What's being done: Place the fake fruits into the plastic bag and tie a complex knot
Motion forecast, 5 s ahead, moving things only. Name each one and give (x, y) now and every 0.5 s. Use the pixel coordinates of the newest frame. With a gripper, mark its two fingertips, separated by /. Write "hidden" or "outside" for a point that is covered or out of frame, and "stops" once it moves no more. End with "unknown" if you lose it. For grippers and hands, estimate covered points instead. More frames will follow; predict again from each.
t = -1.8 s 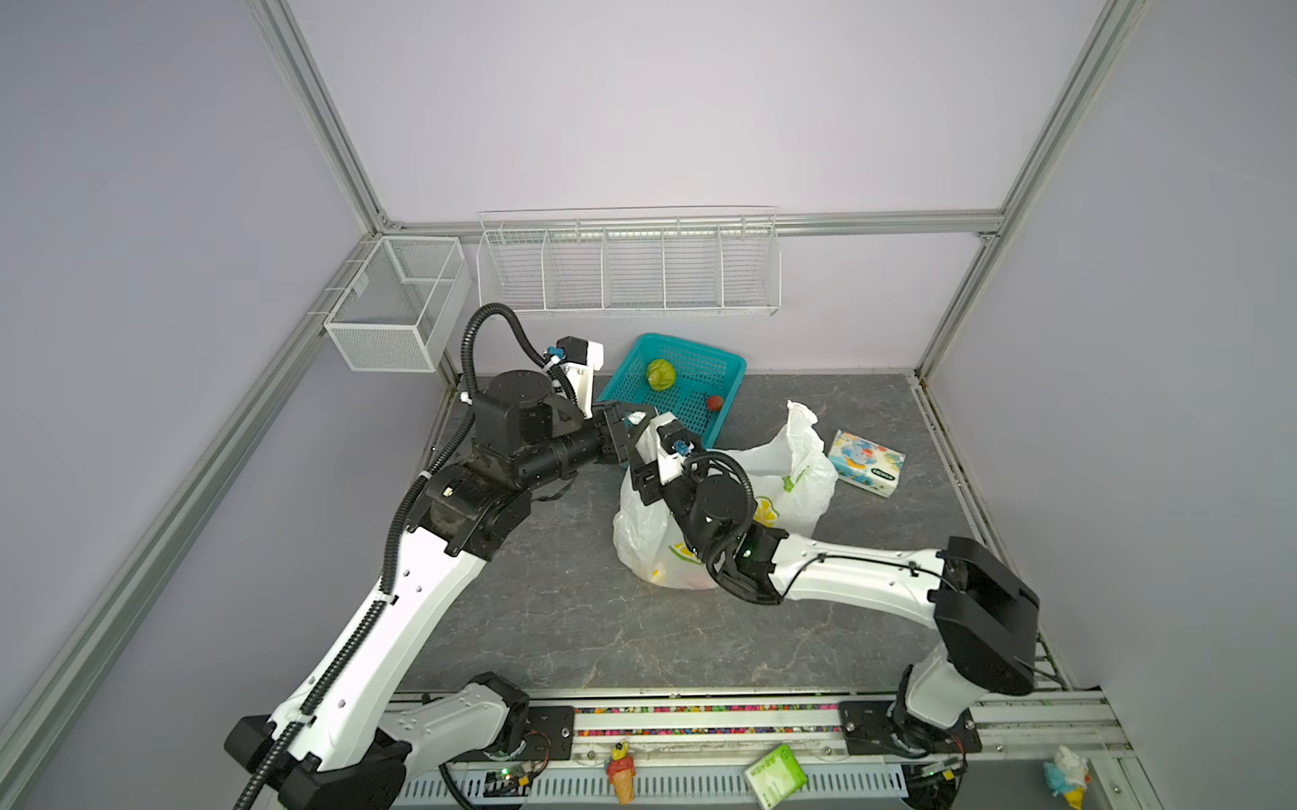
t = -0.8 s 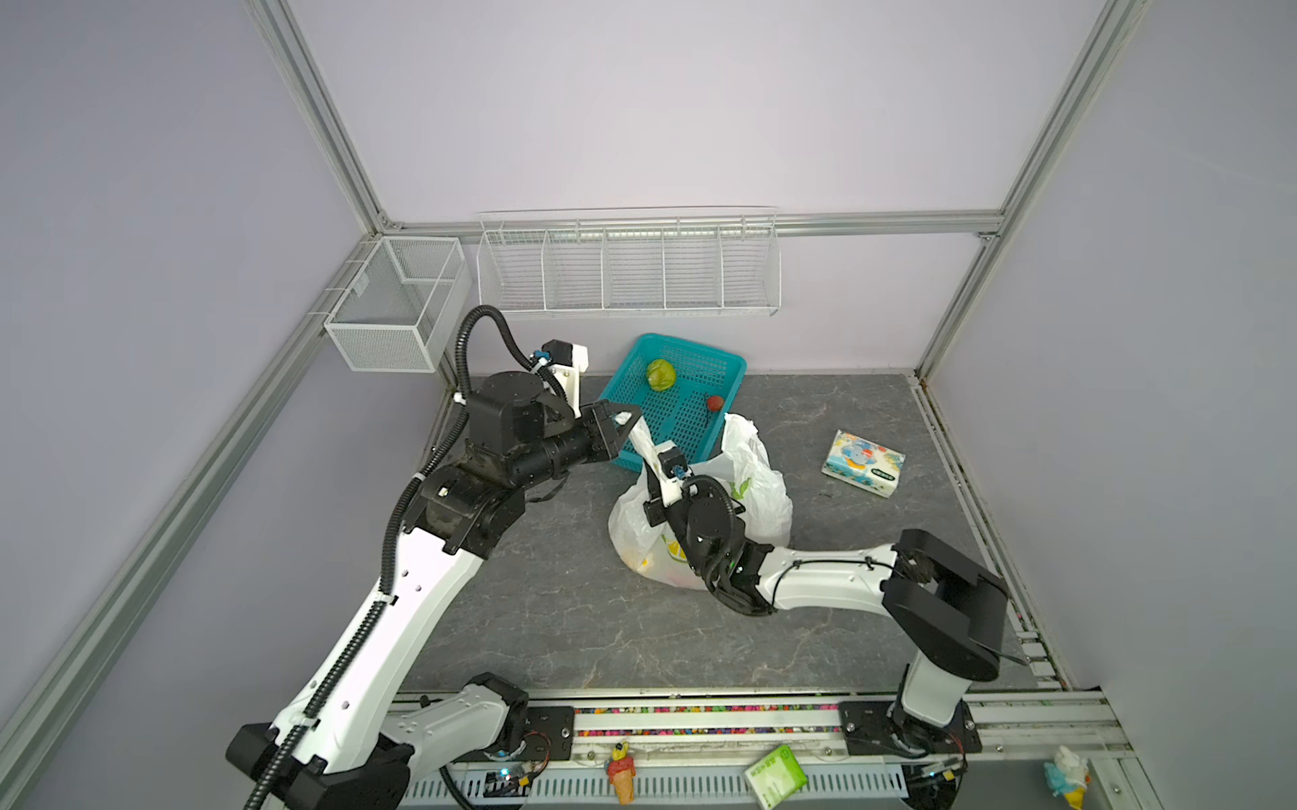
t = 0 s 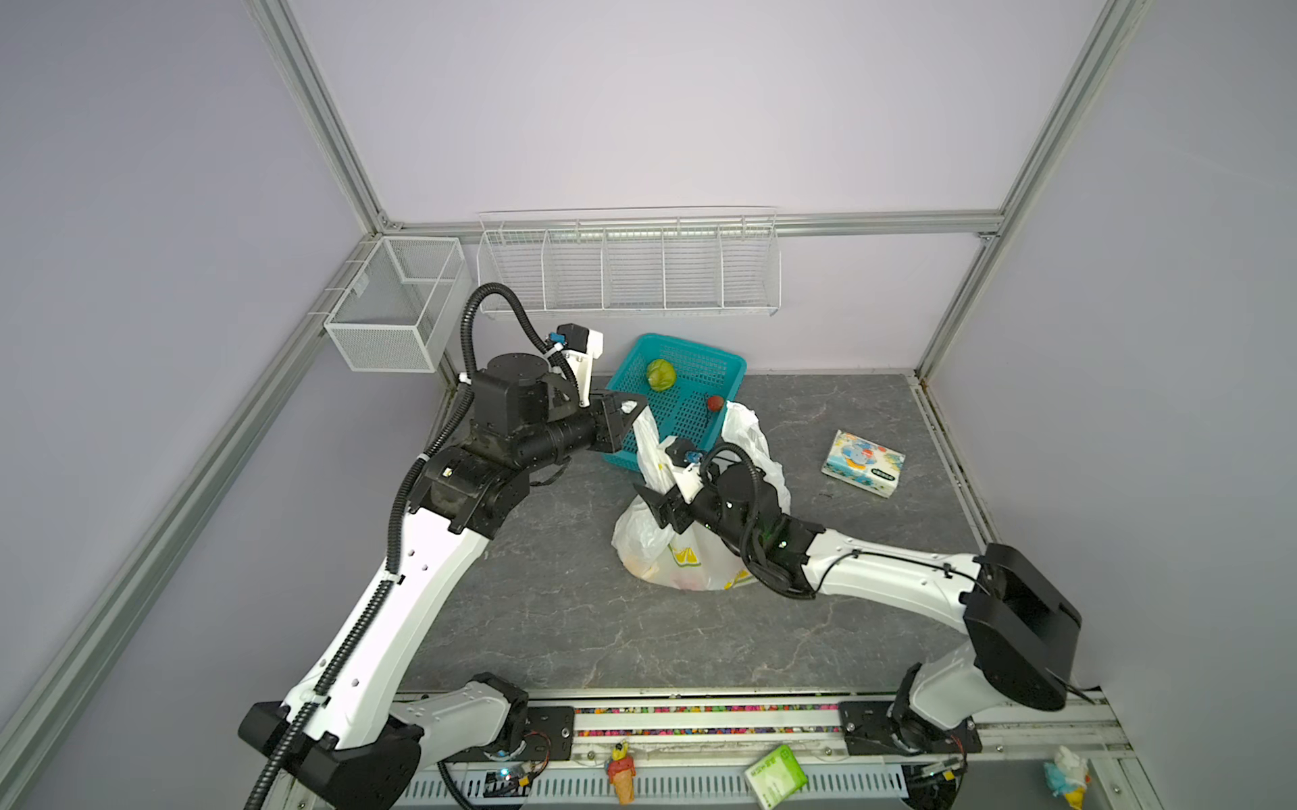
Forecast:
robot's left gripper: (642, 400)/(644, 400) (646, 402)/(647, 402) (645, 403)/(647, 403) (644, 401)/(645, 401) (642, 400)/(644, 400) (643, 400)/(644, 400) (643, 400)/(644, 400) (601, 364)/(641, 369) (717, 369)/(756, 380) (753, 406)/(784, 413) (769, 415)/(776, 416)
robot's right gripper: (639, 480)/(671, 452) (635, 472)/(661, 425) (635, 474)/(639, 464) (661, 477)/(688, 434) (695, 468)/(724, 421) (746, 465)/(783, 421) (774, 488)/(797, 467) (775, 470)/(778, 467) stops

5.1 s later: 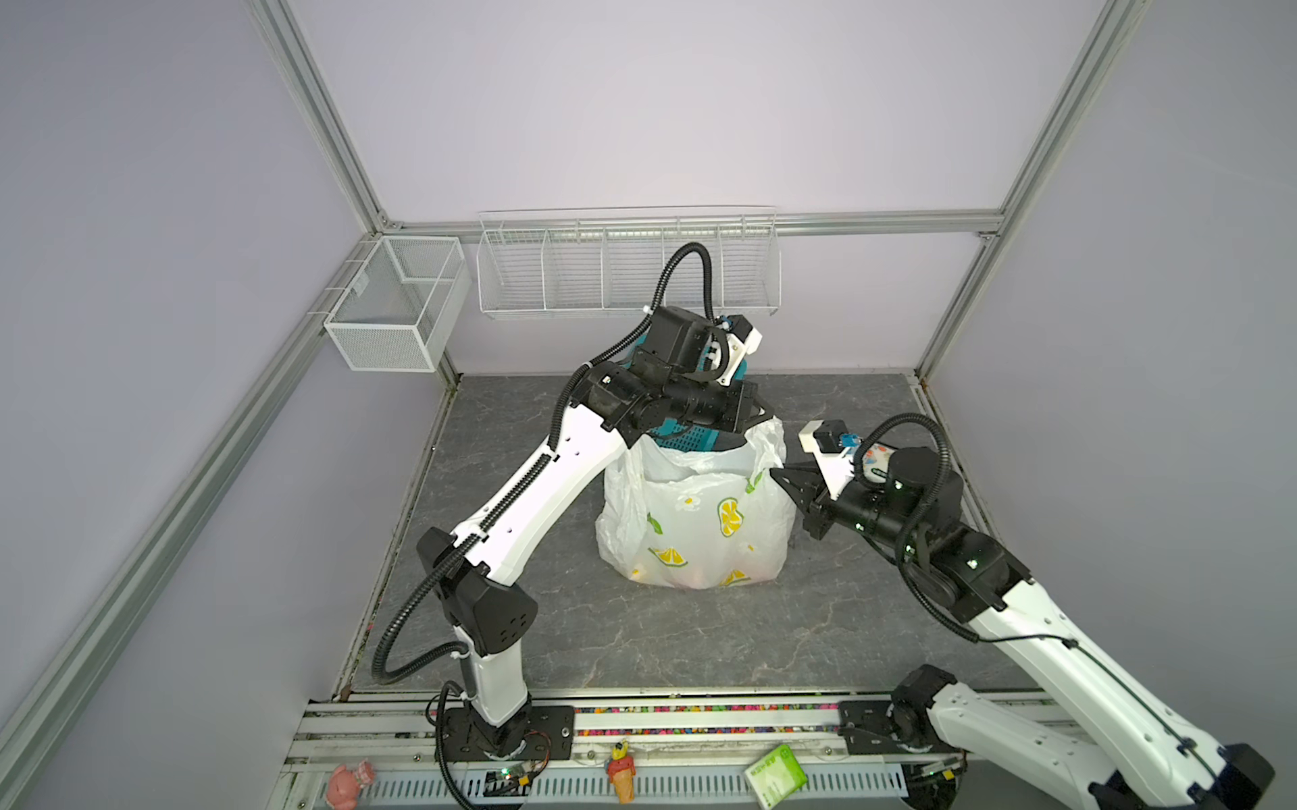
robot's left gripper: (772, 415)/(773, 415) (763, 413)/(764, 413) (764, 410)/(765, 411) (742, 405)/(743, 405) (743, 401)/(744, 401) (729, 397)/(730, 396) (702, 381)/(726, 393) (709, 400)/(729, 441) (730, 432)/(732, 438) (731, 425)/(732, 426) (723, 415)/(724, 416)
robot's right gripper: (773, 470)/(776, 467) (776, 482)/(802, 459) (741, 460)/(776, 425) (744, 474)/(752, 465) (727, 448)/(766, 422) (726, 430)/(739, 422) (729, 446)/(730, 445) (729, 450)/(730, 449) (728, 451)/(732, 446) (710, 445)/(752, 420) (721, 411)/(760, 405)

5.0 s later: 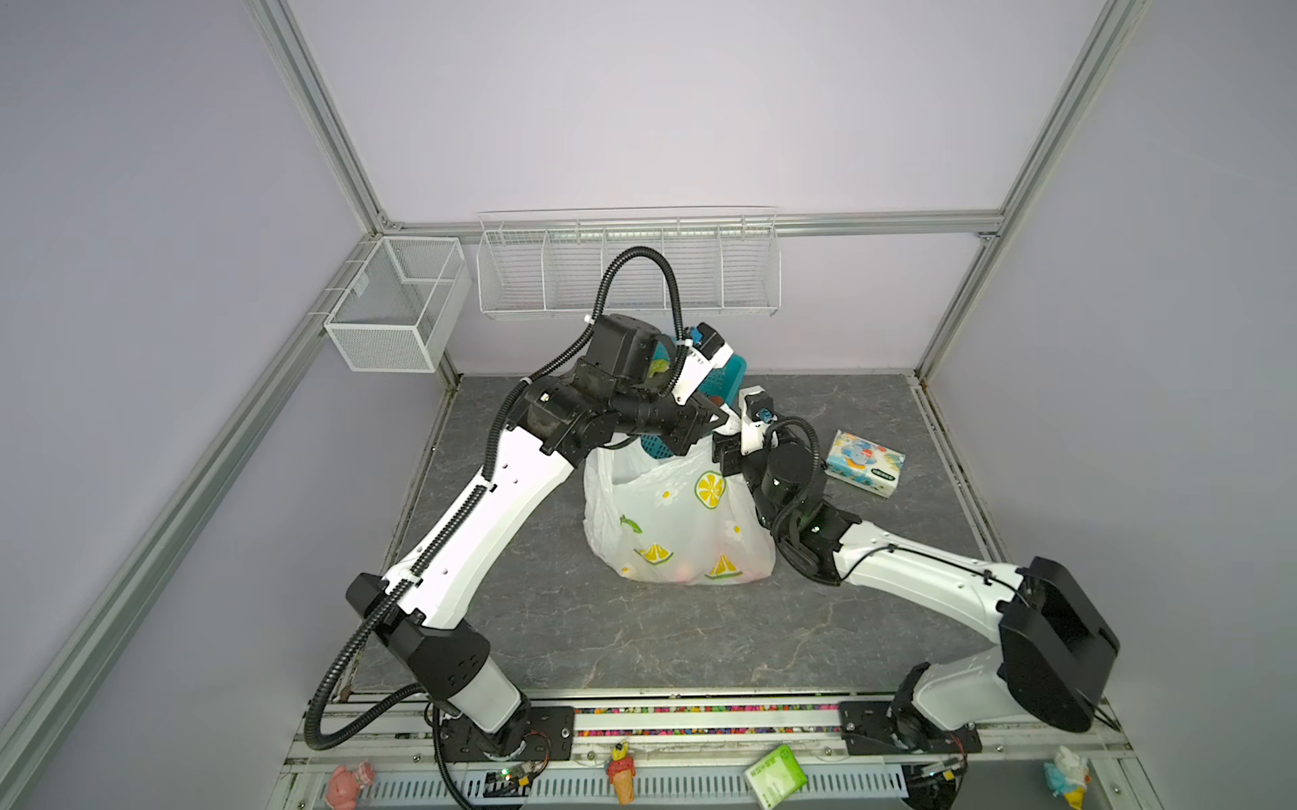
robot's left gripper: (725, 417)/(726, 418) (715, 409)/(716, 410) (704, 412)/(705, 413) (704, 405)/(705, 405) (707, 402)/(708, 403) (716, 401)/(717, 402) (715, 401)/(717, 402) (670, 376)/(708, 408) (588, 453)/(626, 489) (622, 468)/(647, 503) (643, 476)/(645, 478)
robot's right gripper: (720, 411)/(760, 404) (728, 437)/(743, 432) (723, 446)/(734, 441) (711, 469)/(748, 437) (713, 459)/(742, 415) (719, 453)/(731, 423) (725, 442)/(728, 436) stops

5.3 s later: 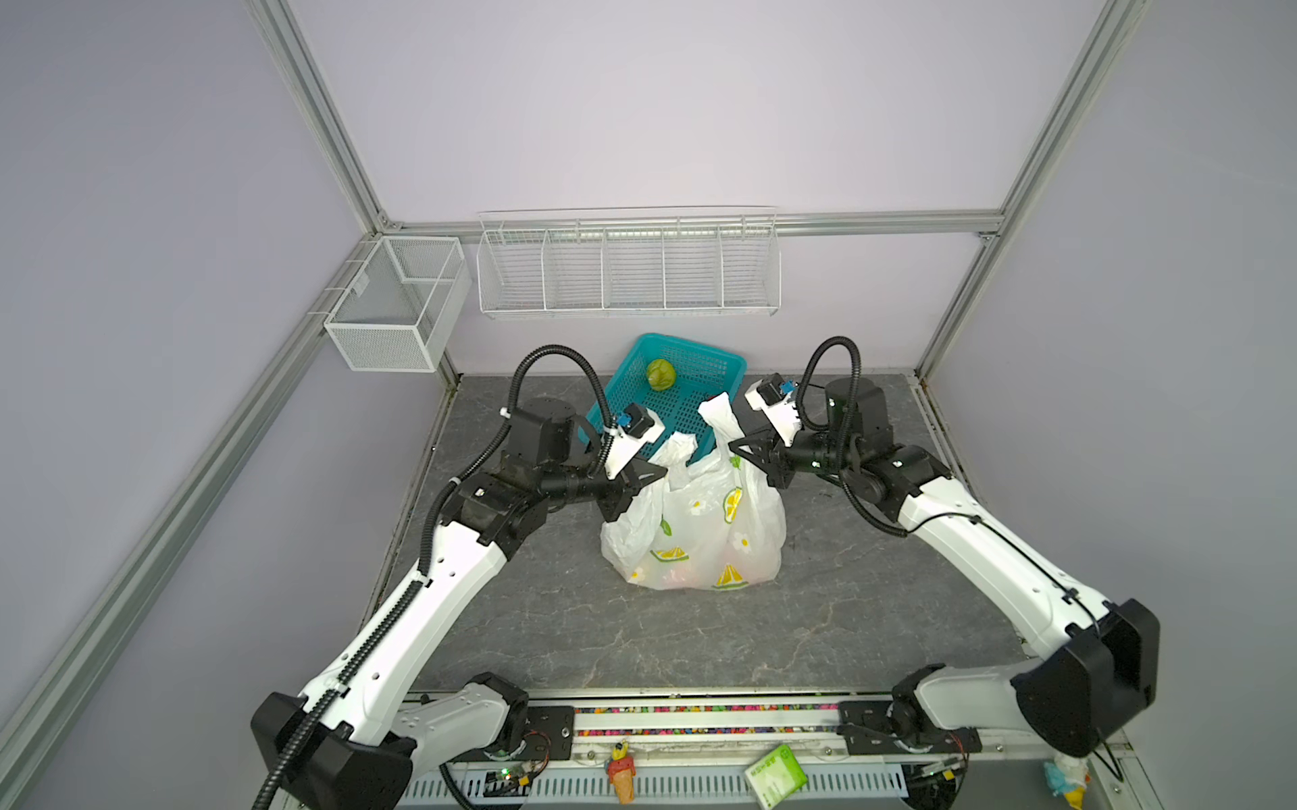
robot's left gripper: (663, 470)/(664, 471) (677, 464)/(678, 466) (684, 458)/(685, 460) (684, 454)/(684, 455) (684, 453)/(684, 455) (682, 452)/(682, 453) (683, 452)/(684, 453) (667, 433)/(684, 460) (671, 402)/(699, 438) (698, 415)/(708, 430) (685, 437)/(686, 438)
robot's right gripper: (732, 444)/(732, 443) (730, 448)/(732, 445) (724, 457)/(732, 441) (724, 462)/(747, 423) (706, 463)/(721, 424) (703, 456)/(713, 420) (707, 444)/(711, 430) (711, 439)/(711, 438) (720, 451)/(720, 450) (720, 459)/(720, 458) (715, 452)/(719, 446)

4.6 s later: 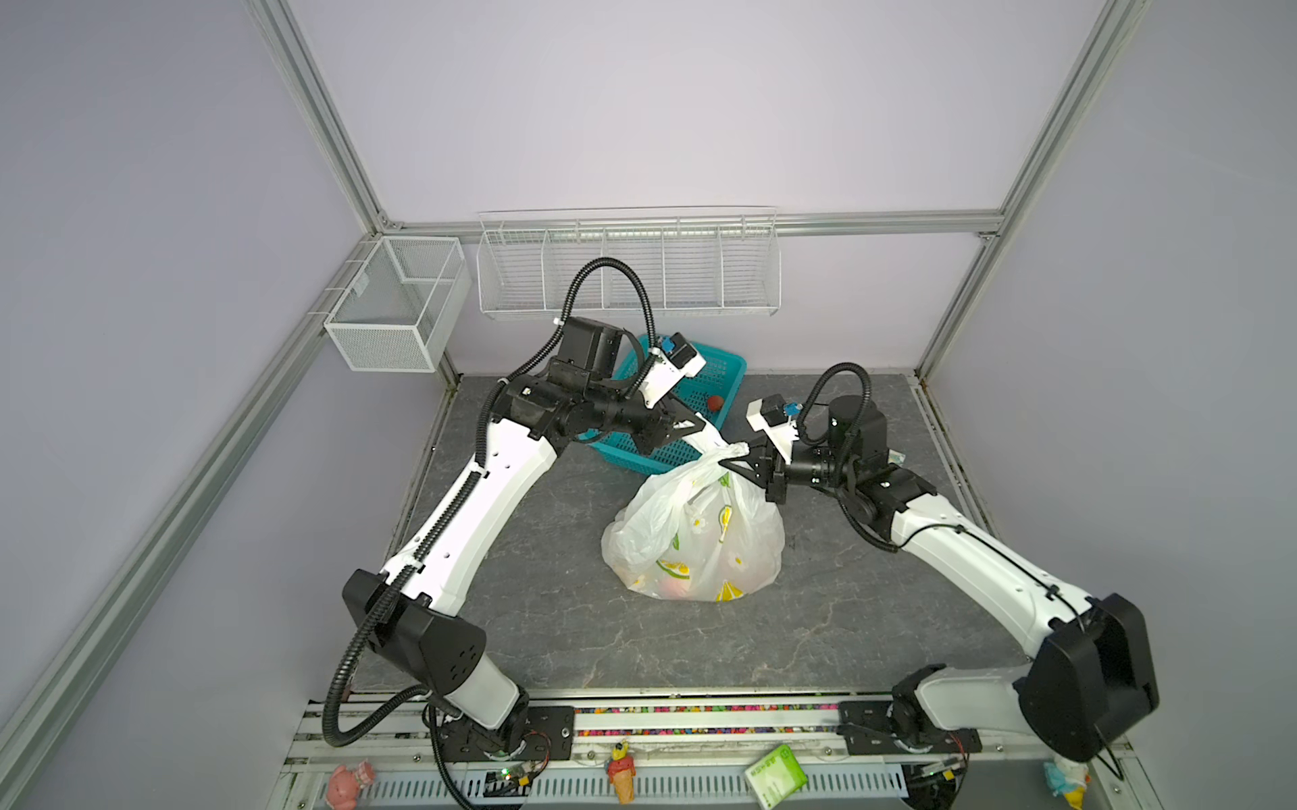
robot's left gripper: (699, 419)/(704, 426) (682, 436)/(683, 437) (680, 423)/(681, 424) (691, 466)/(692, 467) (707, 470)/(708, 471) (704, 472)/(705, 473) (704, 475)/(705, 476) (705, 479)/(706, 480) (695, 475)/(708, 487) (648, 460)/(683, 487) (660, 466)/(694, 496)

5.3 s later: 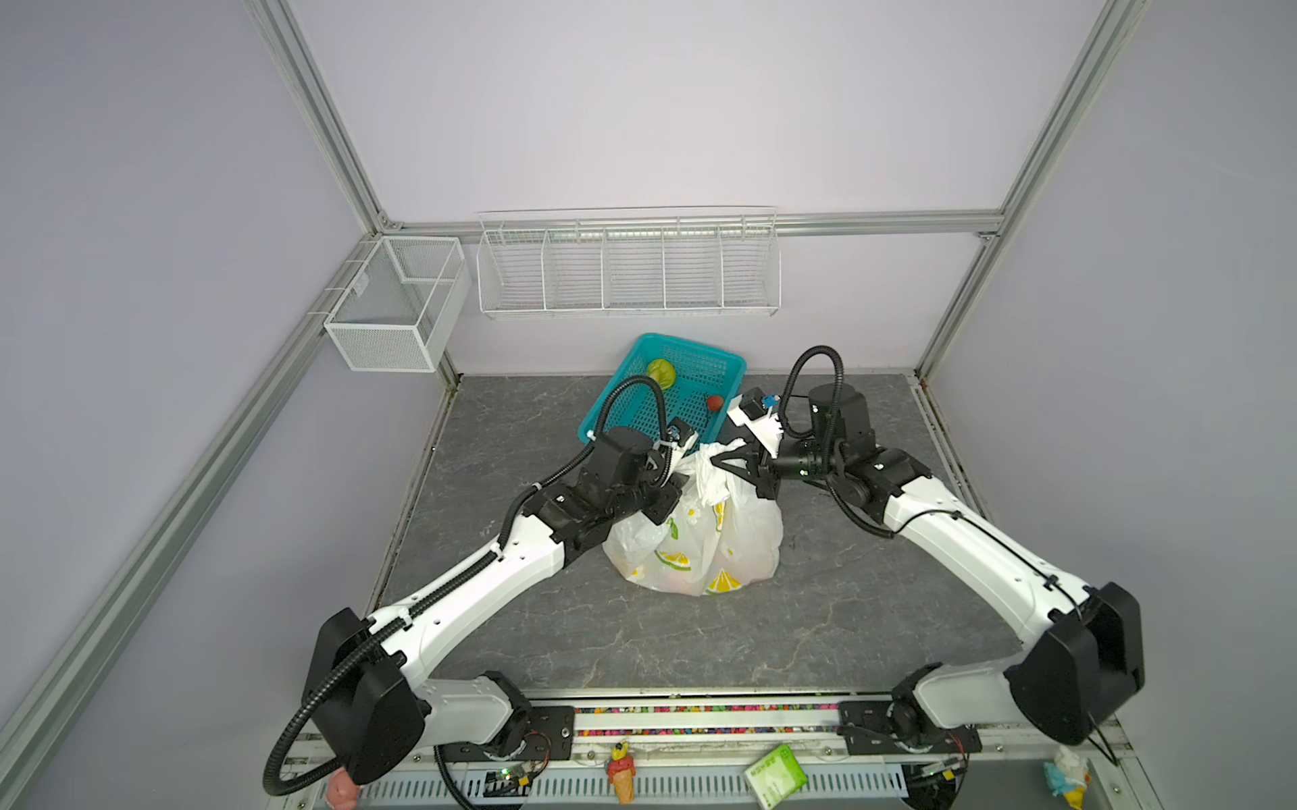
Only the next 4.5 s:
robot's left gripper: (671, 466)/(685, 478) (684, 468)/(685, 469) (677, 472)/(691, 481) (674, 448)/(704, 469) (686, 466)/(702, 479) (696, 472)/(697, 473) (693, 471)/(694, 472) (692, 472)/(693, 473) (690, 472)/(691, 473) (671, 466)/(684, 480)
robot's right gripper: (713, 458)/(714, 457) (711, 460)/(711, 458) (706, 456)/(707, 455) (706, 462)/(706, 460) (707, 463)/(707, 461) (707, 463)/(707, 461) (711, 485)/(722, 450) (702, 486)/(710, 450) (700, 477)/(704, 460) (704, 467)/(704, 466)

